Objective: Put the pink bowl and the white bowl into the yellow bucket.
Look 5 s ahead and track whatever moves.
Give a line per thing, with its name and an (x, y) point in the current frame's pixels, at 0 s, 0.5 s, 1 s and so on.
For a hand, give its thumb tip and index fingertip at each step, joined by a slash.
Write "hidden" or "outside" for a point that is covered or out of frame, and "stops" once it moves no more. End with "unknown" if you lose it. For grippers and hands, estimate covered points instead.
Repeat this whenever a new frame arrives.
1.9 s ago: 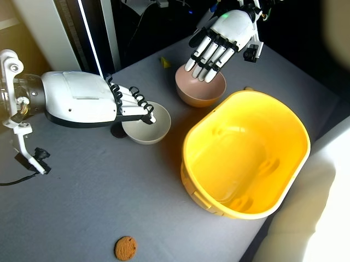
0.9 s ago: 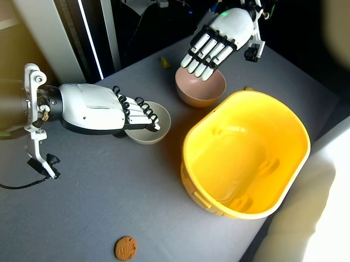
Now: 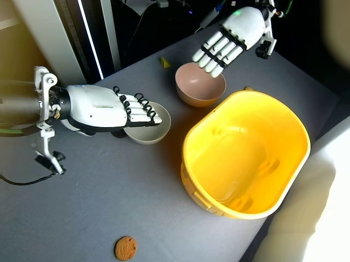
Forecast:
pink bowl: (201, 85) (201, 85) (201, 85) (201, 85) (201, 85) (201, 85) (202, 82) (203, 80) (206, 75) (211, 70) (224, 64)
white bowl: (146, 123) (146, 123) (146, 123) (146, 123) (147, 124) (147, 125) (147, 126) (147, 126) (150, 123) (156, 114) (164, 114)
left robot hand: (112, 129)/(160, 122) (113, 132)/(155, 125) (120, 137)/(159, 132) (125, 137)/(164, 133) (127, 138)/(164, 134) (128, 139)/(158, 137) (128, 138)/(151, 138) (127, 136)/(145, 139) (128, 132)/(145, 135) (132, 125)/(151, 127) (139, 126)/(159, 123)
right robot hand: (208, 45)/(195, 60) (207, 49)/(193, 63) (206, 60)/(190, 75) (206, 64)/(189, 78) (207, 65)/(190, 80) (208, 65)/(195, 81) (210, 62)/(198, 75) (212, 59)/(201, 67) (216, 53)/(206, 57) (223, 46)/(213, 45) (238, 37)/(228, 37)

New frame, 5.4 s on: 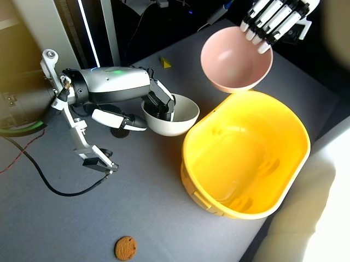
pink bowl: (237, 60) (254, 73) (272, 86) (283, 98) (285, 110) (271, 129) (250, 150) (250, 155) (250, 160) (249, 162) (248, 163)
white bowl: (171, 114) (183, 108) (196, 101) (210, 104) (223, 123) (229, 144) (233, 153) (237, 154) (242, 155) (242, 156) (241, 158)
left robot hand: (146, 128)/(167, 120) (158, 123)/(178, 110) (171, 117)/(189, 100) (184, 121)/(202, 101) (194, 139)/(215, 125) (196, 155)/(220, 153) (190, 153)/(221, 155) (175, 133)/(222, 126) (161, 113)/(222, 96) (150, 103)/(210, 85) (140, 95)/(196, 79)
right robot hand: (253, 30)/(243, 29) (267, 39)/(256, 39) (281, 49)/(269, 48) (289, 59)/(276, 58) (288, 64)/(277, 69) (289, 61)/(279, 76) (277, 55)/(268, 74) (246, 45)/(240, 67) (215, 36)/(211, 60) (201, 33)/(195, 57) (190, 31)/(181, 54)

